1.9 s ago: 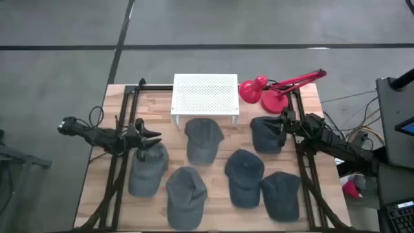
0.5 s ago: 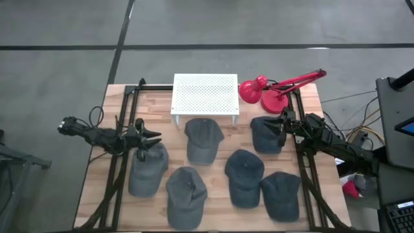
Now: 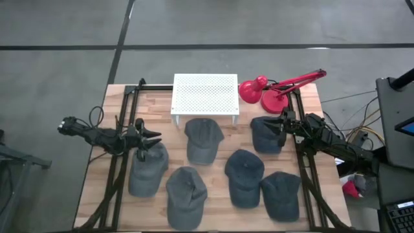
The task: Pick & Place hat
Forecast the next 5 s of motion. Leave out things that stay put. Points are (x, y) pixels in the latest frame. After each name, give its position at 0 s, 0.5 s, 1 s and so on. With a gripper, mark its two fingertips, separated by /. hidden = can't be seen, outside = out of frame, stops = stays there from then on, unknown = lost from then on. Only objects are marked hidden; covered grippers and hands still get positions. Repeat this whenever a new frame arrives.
robot's right gripper: (263, 123)/(263, 121) (263, 126)/(263, 125) (268, 127)/(268, 127) (279, 132)/(279, 132) (275, 134)/(275, 134) (275, 137)/(277, 135) (274, 138)/(279, 134) (275, 137)/(282, 133) (276, 136)/(283, 132) (274, 135)/(282, 131) (272, 136)/(280, 131)

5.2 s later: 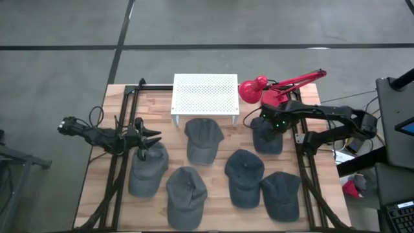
navy baseball cap: (268, 135) (268, 135) (268, 134) (268, 133) (267, 135) (262, 137) (253, 136) (245, 131) (239, 116) (229, 104) (223, 93)
robot's right gripper: (271, 136)/(279, 132) (269, 139)/(276, 135) (270, 136)/(272, 136) (273, 134)/(273, 134) (271, 136)/(271, 136) (267, 138)/(267, 138) (256, 134)/(256, 134) (252, 133)/(252, 133) (245, 117)/(245, 116) (235, 104)/(235, 103) (229, 94)/(229, 94)

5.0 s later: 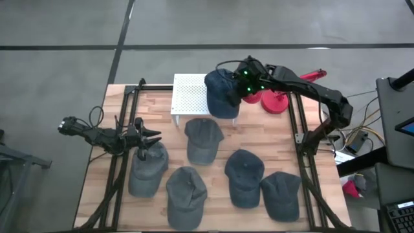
robot's right gripper: (229, 95)/(230, 94) (231, 92)/(232, 92) (232, 90)/(233, 90) (232, 90)/(233, 90) (232, 91)/(234, 90) (231, 92)/(235, 89) (231, 92)/(237, 88) (236, 95)/(241, 91) (245, 108)/(251, 103) (256, 126)/(261, 120) (271, 157)/(276, 151)

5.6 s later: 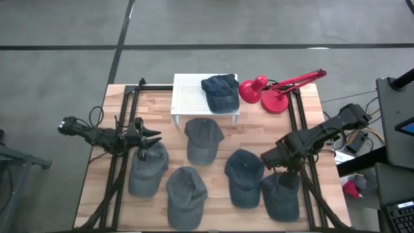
navy baseball cap: (281, 196) (281, 196) (281, 196) (281, 196) (281, 196) (281, 197) (282, 195) (286, 191) (284, 189) (276, 191) (265, 188)
robot's right gripper: (295, 182)/(298, 174) (298, 188)/(301, 180) (293, 187)/(295, 179) (283, 195)/(286, 183) (283, 198)/(286, 185) (280, 199)/(283, 186) (281, 195)/(282, 190) (290, 187)/(290, 187) (295, 186)/(295, 185) (292, 187)/(292, 187) (270, 188)/(270, 187)

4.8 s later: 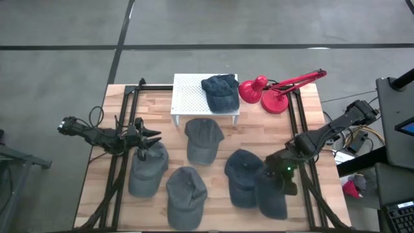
navy baseball cap: (270, 192) (254, 180) (242, 163) (240, 131) (238, 104) (228, 87) (226, 86) (224, 88) stops
robot's right gripper: (278, 190)/(278, 189) (256, 180)/(256, 179) (245, 165)/(245, 164) (250, 131)/(250, 130) (249, 101)/(249, 100) (236, 86)/(236, 85) (235, 85)/(235, 84) (229, 87)/(229, 86) (228, 86)/(228, 85) (229, 84)/(229, 84) (229, 86)/(230, 82)

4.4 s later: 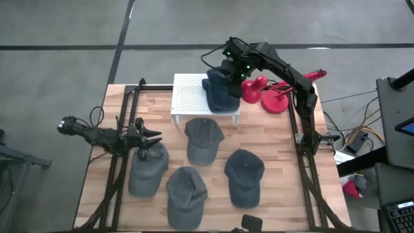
robot's right gripper: (229, 84)/(229, 84) (229, 86)/(230, 82) (232, 87)/(234, 81) (237, 95)/(238, 89) (235, 123)/(235, 118) (240, 151)/(240, 145) (252, 164)/(252, 157) (261, 173)/(262, 163) (263, 173)/(265, 162) (260, 168)/(263, 159) (259, 170)/(262, 160)

